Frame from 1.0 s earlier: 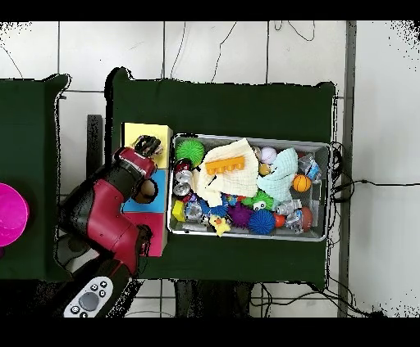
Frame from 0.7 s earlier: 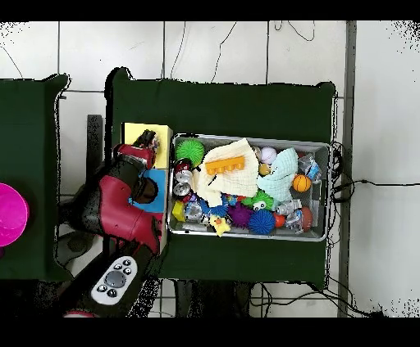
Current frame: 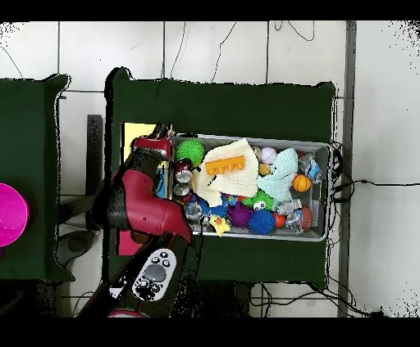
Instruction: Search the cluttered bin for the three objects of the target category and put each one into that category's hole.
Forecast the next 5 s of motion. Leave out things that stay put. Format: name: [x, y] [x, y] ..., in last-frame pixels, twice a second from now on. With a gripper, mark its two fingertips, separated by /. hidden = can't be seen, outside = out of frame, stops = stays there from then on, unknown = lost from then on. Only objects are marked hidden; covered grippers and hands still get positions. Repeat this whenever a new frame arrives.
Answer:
small multicolored toy: [168, 135] [148, 138] [142, 144] [145, 145] [145, 145] [145, 145] [145, 145] [145, 142] [146, 140] [142, 140] [138, 141]
gripper: [166, 122]/[166, 122] [151, 127]/[151, 127] [138, 136]/[138, 136] [142, 140]/[142, 140] [144, 140]/[144, 140] [143, 140]/[143, 140] [145, 139]/[145, 139] [152, 133]/[152, 133] [148, 128]/[148, 128] [142, 129]/[142, 129] [137, 130]/[137, 130]

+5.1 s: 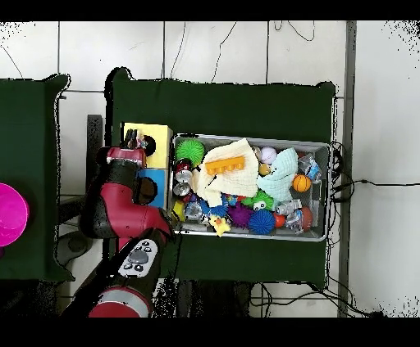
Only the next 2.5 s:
gripper: [136, 130]/[136, 130] [136, 130]/[136, 130] [142, 130]/[142, 130] [154, 129]/[154, 129] stops

